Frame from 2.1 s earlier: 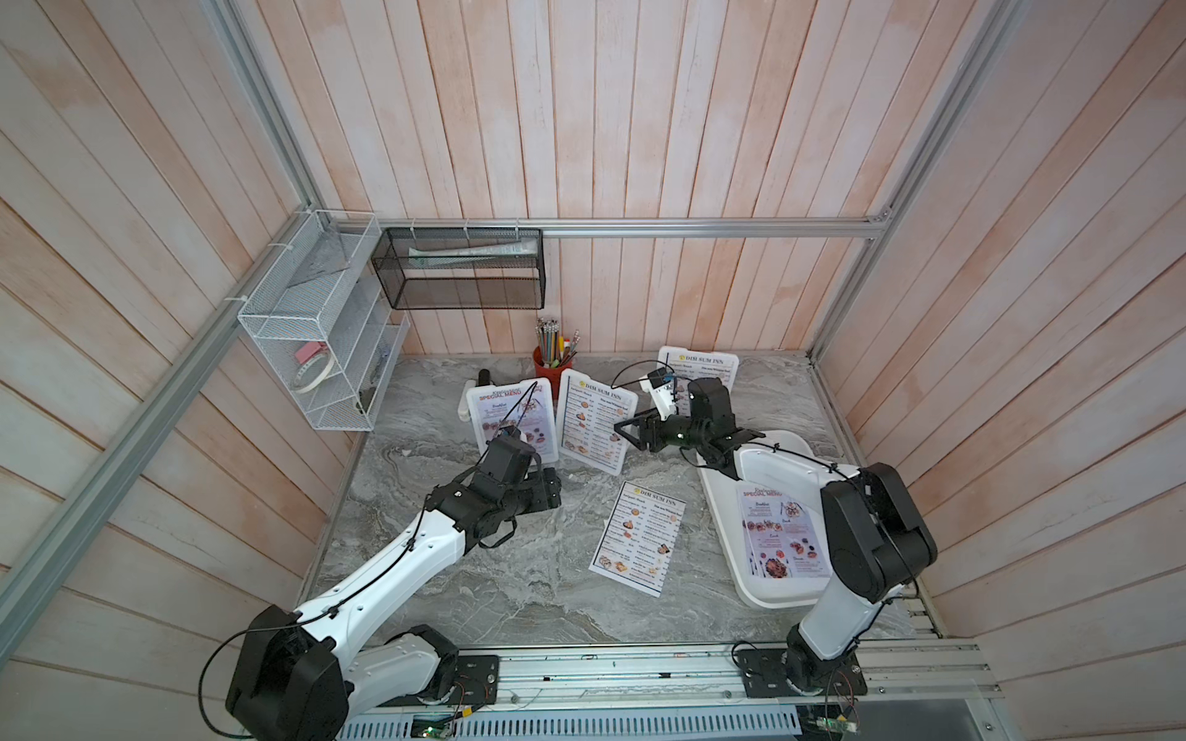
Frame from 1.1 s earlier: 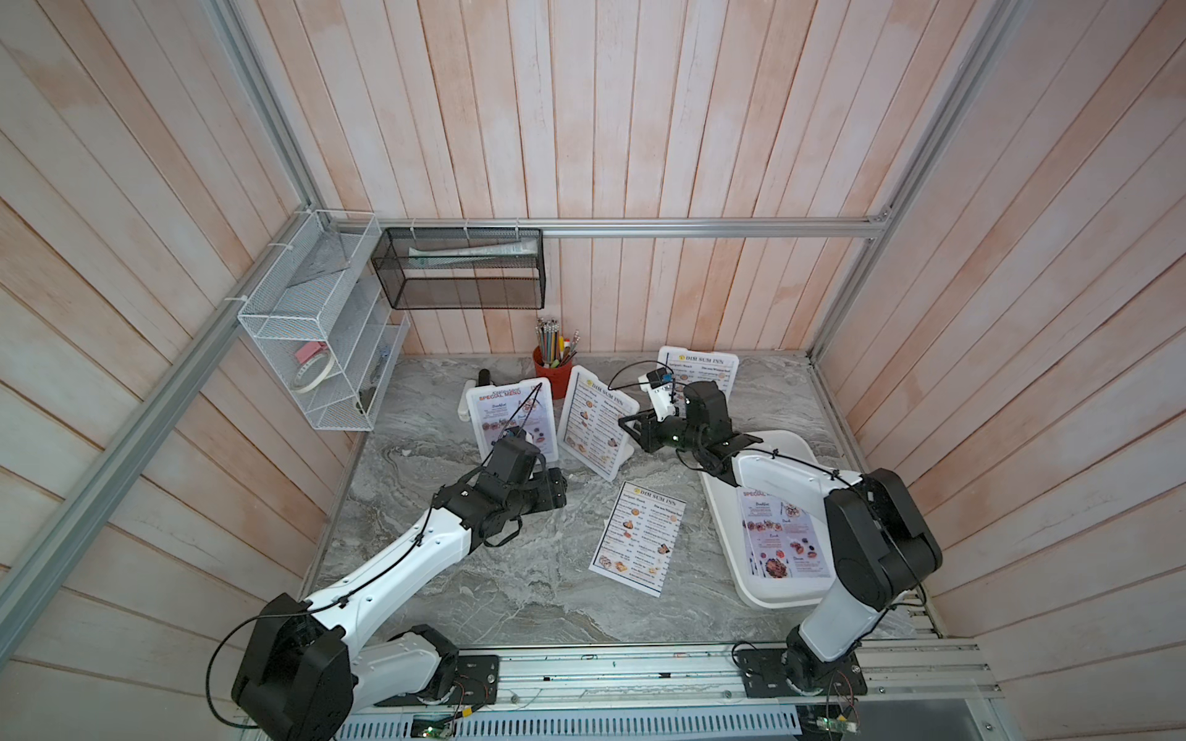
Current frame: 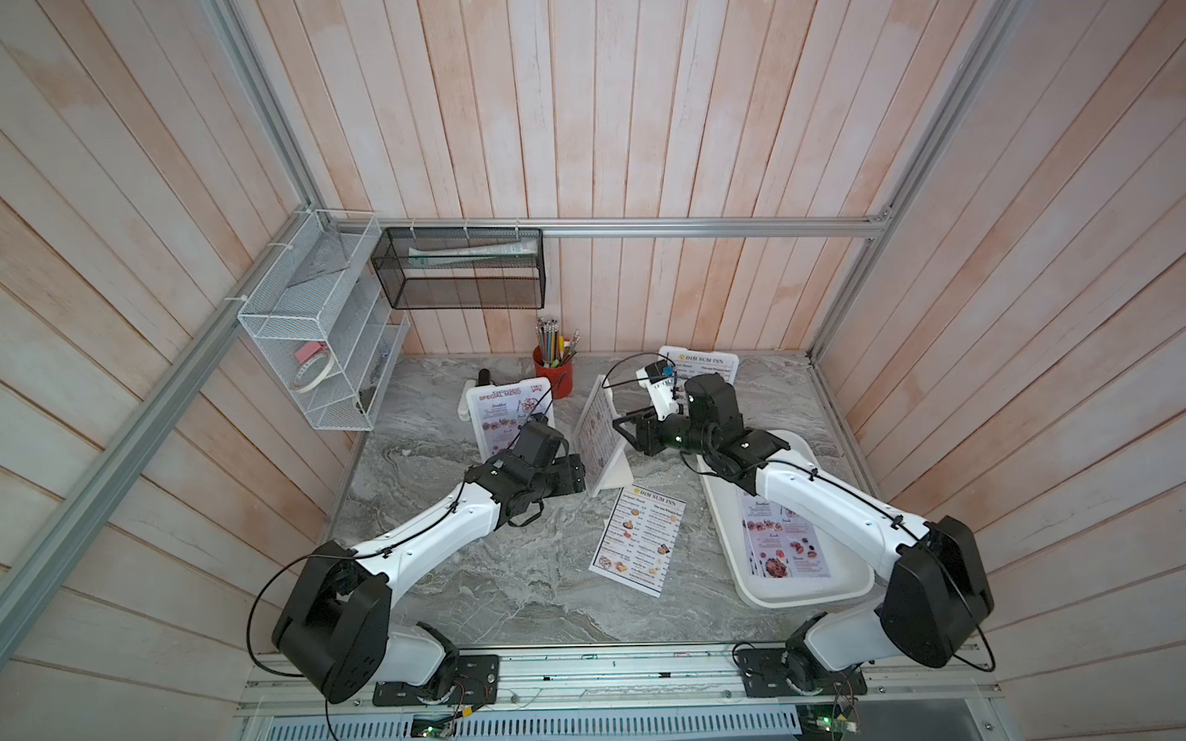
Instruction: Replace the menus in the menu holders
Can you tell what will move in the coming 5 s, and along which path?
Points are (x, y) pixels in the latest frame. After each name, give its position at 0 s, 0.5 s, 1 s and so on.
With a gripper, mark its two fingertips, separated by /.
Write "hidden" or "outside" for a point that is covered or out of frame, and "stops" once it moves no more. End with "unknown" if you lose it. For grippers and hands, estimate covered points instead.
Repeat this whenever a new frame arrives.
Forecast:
robot's left gripper: (548, 476)/(584, 470) (524, 485)/(560, 477) (518, 490)/(554, 482) stops
robot's right gripper: (614, 423)/(627, 417) (611, 387)/(618, 385) (607, 398)/(615, 396) stops

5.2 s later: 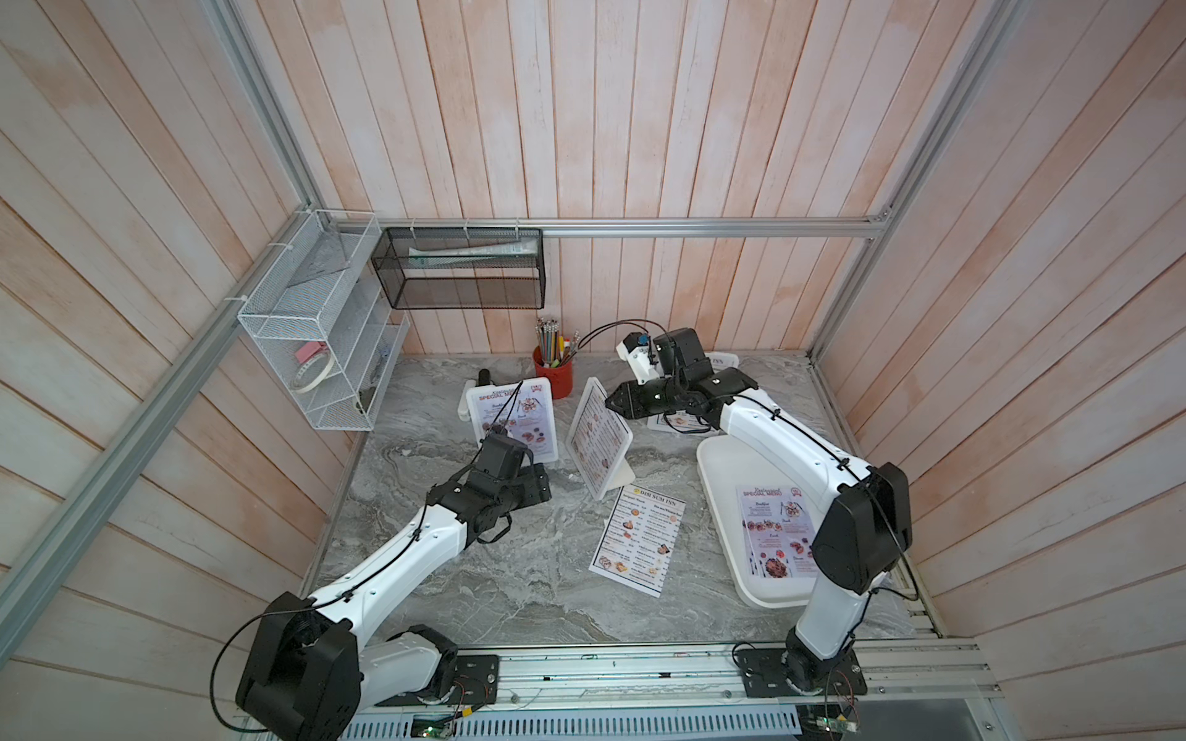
white dim sum menu sheet: (597, 437) (597, 437) (597, 437) (597, 436) (602, 423) (613, 387) (589, 382) (545, 504) (534, 533) (528, 550) (528, 550)
robot's left gripper: (511, 488)/(547, 479) (510, 487)/(546, 478) (511, 485)/(547, 475) (511, 483)/(547, 473) (510, 477)/(546, 467) (493, 446)/(530, 435) (460, 440)/(498, 424) (437, 443)/(475, 424) (443, 458)/(481, 439) (452, 468)/(489, 451) (516, 482)/(553, 475)
robot's right gripper: (606, 403)/(613, 402) (607, 405)/(611, 404) (607, 405)/(609, 405) (608, 404)/(609, 404) (611, 391)/(611, 391) (627, 353)/(628, 353) (584, 380)/(584, 379) (550, 478)/(550, 478) (543, 491)/(545, 488) (549, 450)/(562, 437) (656, 410)/(676, 406)

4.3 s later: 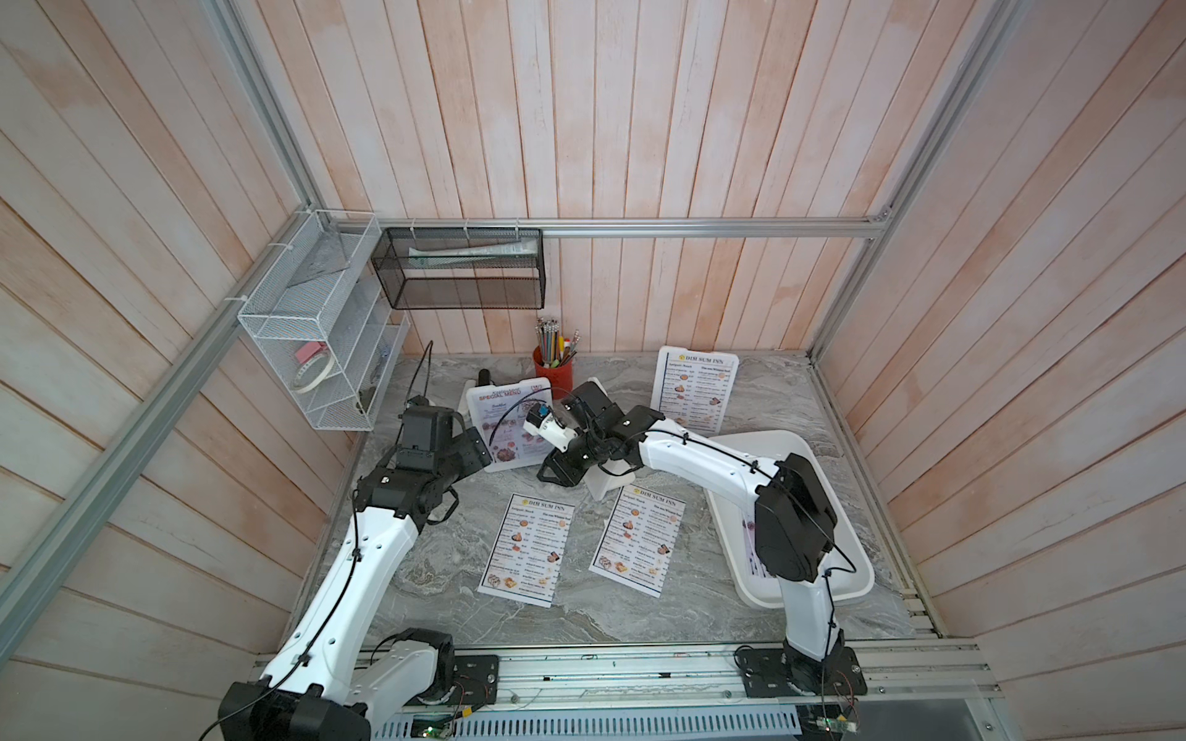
robot's left gripper: (444, 461)/(481, 443) (492, 474)/(530, 464) (548, 492)/(583, 489) (582, 515)/(617, 519) (642, 537)/(677, 546) (674, 532)/(709, 540) (696, 528)/(725, 535) (709, 530)/(733, 536) (710, 517)/(731, 521) stops
robot's right gripper: (538, 478)/(547, 466) (630, 397)/(649, 389) (675, 414)/(696, 415) (740, 446)/(767, 459) (774, 487)/(807, 510) (768, 489)/(798, 513) (769, 486)/(797, 510) (765, 501)/(790, 523) (751, 503)/(771, 523) (766, 496)/(791, 516) (749, 504)/(766, 518)

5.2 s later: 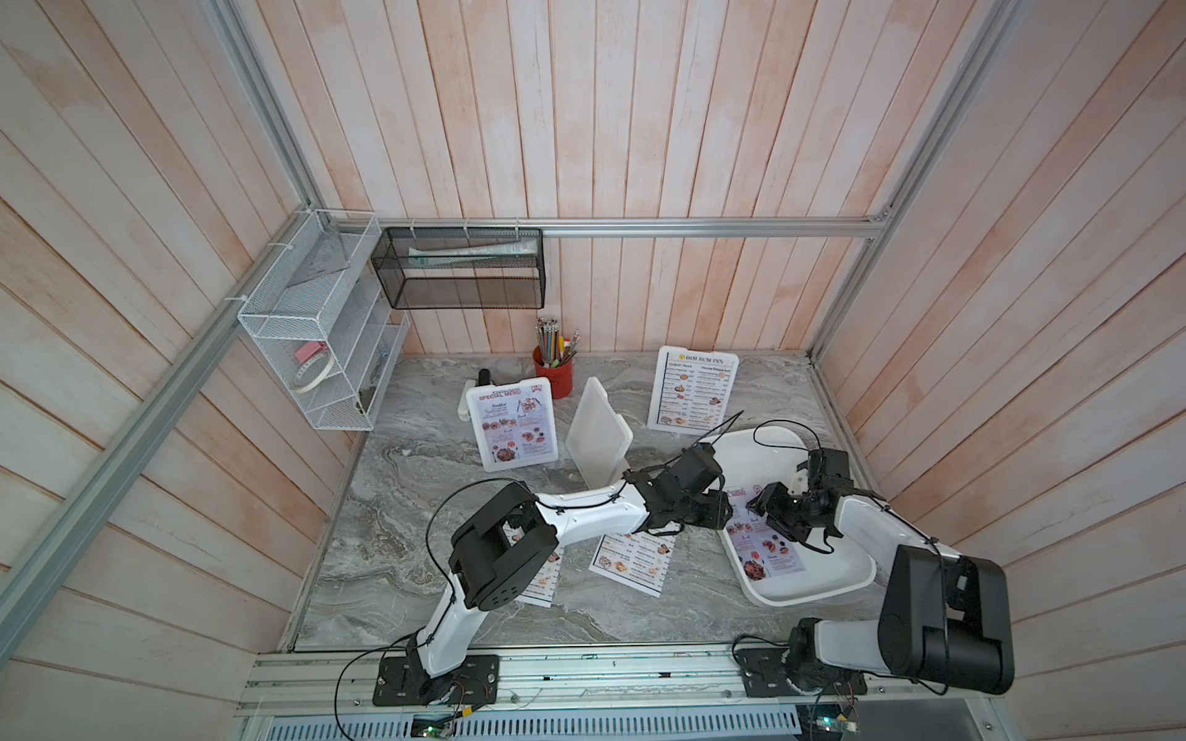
robot's left gripper: (713, 510)/(733, 514) (715, 514)/(734, 517) (715, 506)/(734, 509) (715, 505)/(732, 507) (720, 509)/(732, 511) (720, 507)/(724, 507) (708, 497)/(710, 498) (705, 497)/(717, 499) (705, 512)/(725, 517) (725, 531)/(740, 534) (724, 536)/(738, 539)
robot's right gripper: (749, 506)/(767, 522) (769, 502)/(792, 519) (756, 509)/(774, 525) (747, 509)/(763, 527) (745, 511)/(761, 528) (745, 511)/(761, 529) (752, 500)/(771, 519) (746, 509)/(762, 526) stops

